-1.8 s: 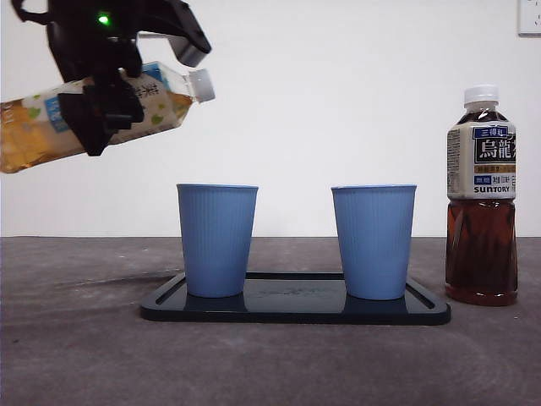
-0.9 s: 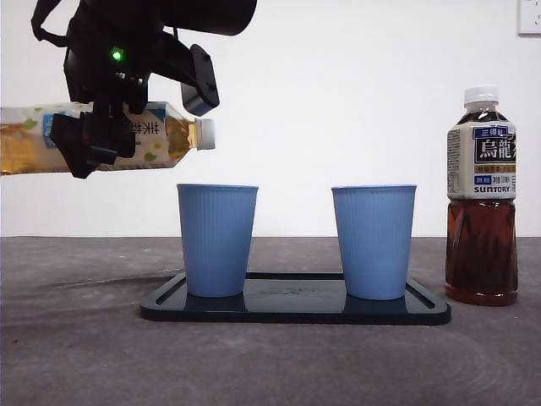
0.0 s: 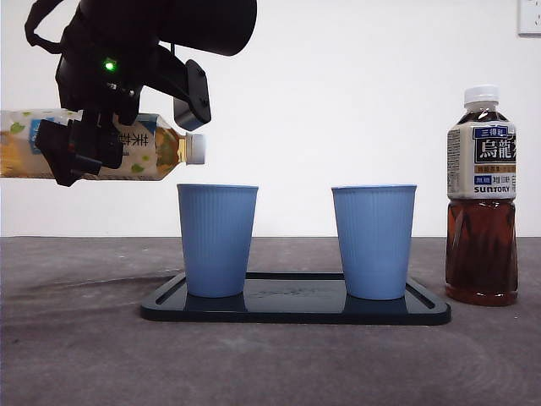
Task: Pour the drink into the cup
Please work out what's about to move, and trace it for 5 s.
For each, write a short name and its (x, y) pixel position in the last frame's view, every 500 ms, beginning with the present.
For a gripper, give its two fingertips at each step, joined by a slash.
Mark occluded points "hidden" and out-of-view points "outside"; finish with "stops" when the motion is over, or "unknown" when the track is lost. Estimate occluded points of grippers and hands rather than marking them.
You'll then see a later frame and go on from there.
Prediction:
jasmine oolong tea bottle with white label: (87, 145) (86, 145) (89, 147) (97, 94) (99, 91) (93, 157) (95, 184) (104, 198) stops
left gripper: (65, 186)/(68, 123) (65, 186)/(68, 123) (87, 187)/(63, 128) (120, 124)/(68, 84) (138, 114)/(73, 96) (134, 179)/(73, 177) (135, 203)/(79, 207) (142, 214)/(89, 220) (148, 208)/(85, 216) (148, 176)/(78, 188) (136, 123)/(59, 139)

